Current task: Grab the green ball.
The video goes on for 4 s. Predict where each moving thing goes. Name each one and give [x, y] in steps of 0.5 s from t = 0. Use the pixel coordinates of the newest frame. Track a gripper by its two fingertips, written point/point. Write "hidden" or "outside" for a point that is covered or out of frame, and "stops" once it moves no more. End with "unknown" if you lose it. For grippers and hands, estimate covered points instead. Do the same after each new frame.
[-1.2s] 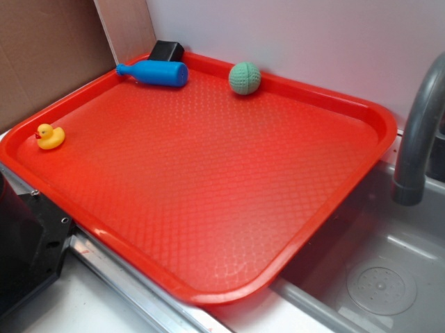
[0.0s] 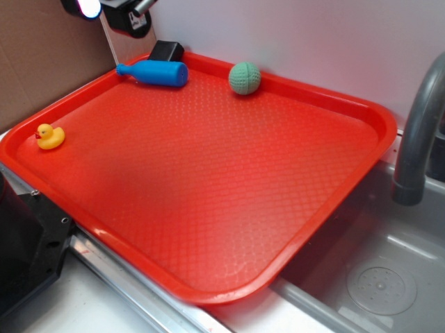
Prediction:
green textured ball: [245, 78] [245, 78] [245, 78] [245, 78] [245, 79] [247, 81] [225, 67] [169, 38] [113, 17]
robot's right gripper: [103, 6]/[142, 17] [105, 7]/[144, 18] [156, 24]/[193, 37] [201, 44]/[236, 58] [233, 64]/[267, 82] [248, 76]/[275, 95] [243, 63]/[259, 73] [186, 23]/[198, 27] [111, 12]/[120, 16]

